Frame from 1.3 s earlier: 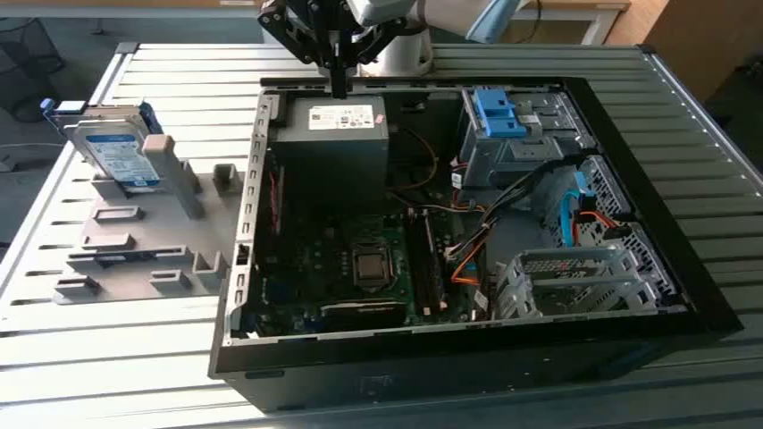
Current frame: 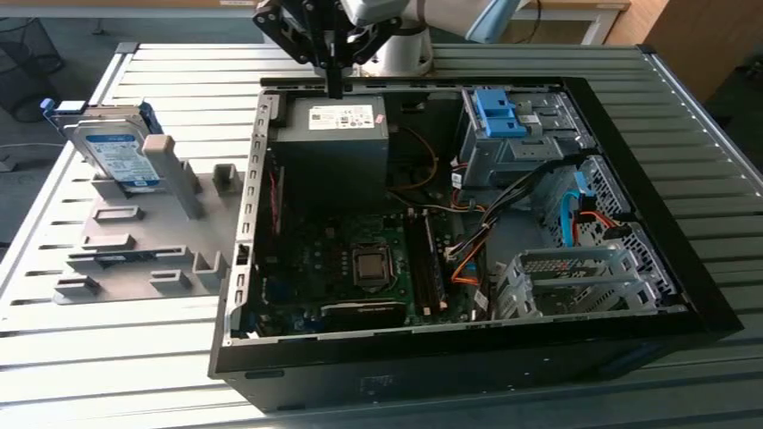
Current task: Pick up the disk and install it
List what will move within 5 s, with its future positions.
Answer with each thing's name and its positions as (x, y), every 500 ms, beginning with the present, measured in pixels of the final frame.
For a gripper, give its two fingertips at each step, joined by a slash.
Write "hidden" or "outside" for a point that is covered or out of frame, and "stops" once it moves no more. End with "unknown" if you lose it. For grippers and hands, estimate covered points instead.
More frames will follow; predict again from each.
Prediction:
gripper: (338, 94)/(337, 94) (333, 94)/(333, 94) (332, 94)/(331, 94) (330, 94)/(330, 94) (329, 94)/(328, 94) (328, 94)/(327, 94) (326, 94)/(326, 94) (325, 94)/(324, 94) stops

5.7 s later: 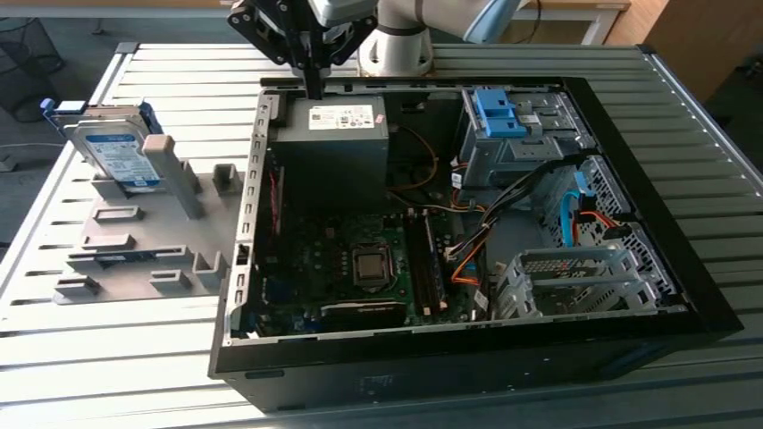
gripper: (318, 95)/(317, 95) (316, 95)/(316, 95) (314, 95)/(314, 95) (313, 95)/(312, 95) (311, 95)/(311, 95) (309, 95)/(309, 95) (308, 96)/(307, 96) (301, 96)/(301, 96) stops

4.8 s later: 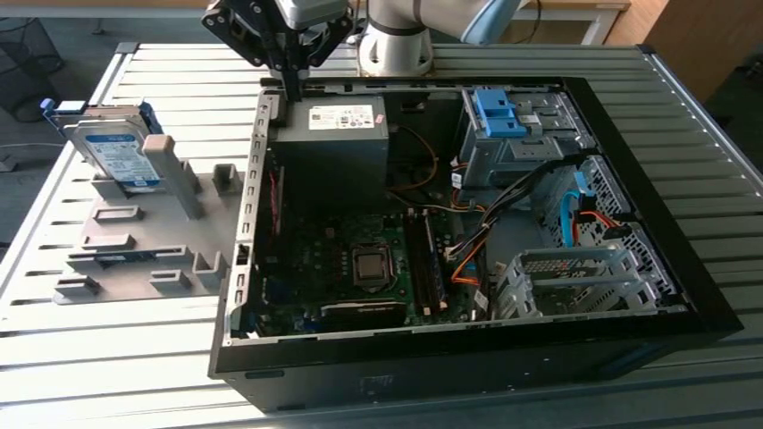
gripper: (298, 96)/(297, 96) (296, 97)/(295, 97) (292, 97)/(291, 96) (290, 96)/(289, 96) (289, 96)/(289, 96) (284, 96)/(284, 96) (283, 96)/(283, 96) (283, 96)/(283, 96) (283, 96)/(283, 96) (277, 97)/(276, 97) (275, 97)/(274, 97)

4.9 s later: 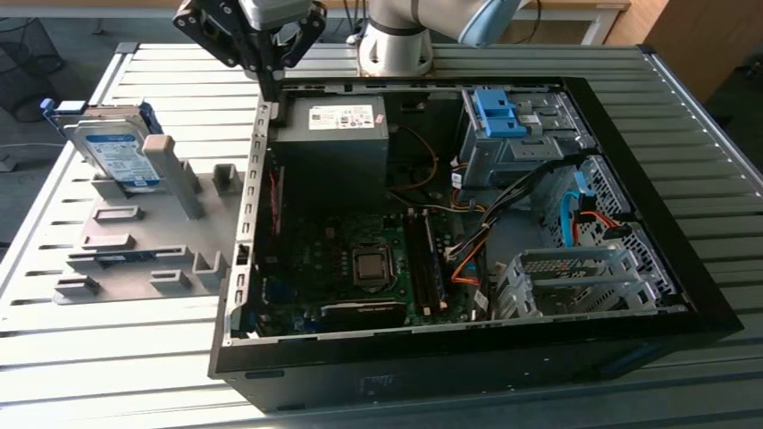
gripper: (275, 97)/(275, 97) (274, 97)/(274, 97) (273, 98)/(273, 98) (272, 98)/(271, 98) (263, 101)/(263, 101) (260, 102)/(259, 102) (258, 103)/(257, 103) (257, 104)/(257, 104) (257, 104)/(257, 104) (257, 100)/(256, 100) (248, 96)/(248, 96)

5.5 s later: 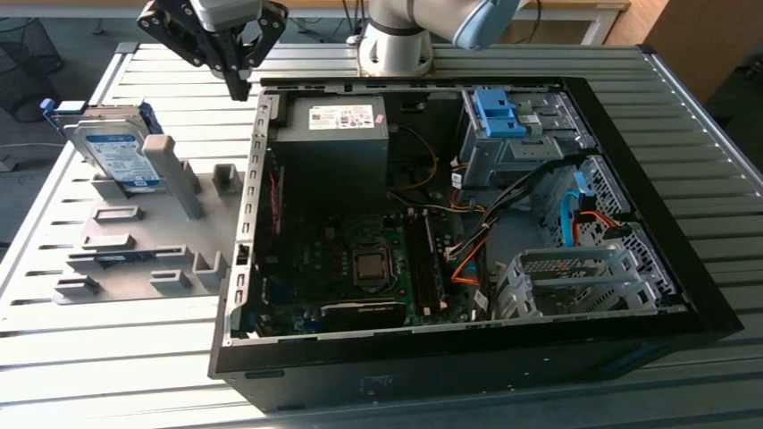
gripper: (244, 96)/(244, 96) (243, 96)/(243, 96) (242, 96)/(241, 96) (238, 97)/(237, 97) (237, 97)/(236, 97) (234, 97)/(233, 97) (233, 97)/(233, 97) (233, 97)/(233, 97) (233, 97)/(232, 97) (220, 92)/(219, 92) (204, 90)/(203, 90)

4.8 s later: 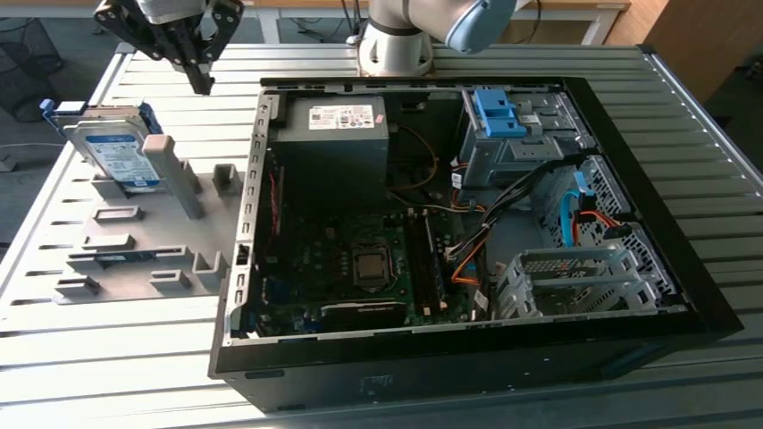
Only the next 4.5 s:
gripper: (210, 90)/(209, 90) (195, 90)/(194, 90) (183, 90)/(183, 90) (172, 90)/(172, 90) (161, 91)/(160, 91) (155, 91)/(154, 91) (144, 90)/(144, 90) (125, 90)/(124, 90) (107, 92)/(107, 92) (90, 93)/(90, 93)

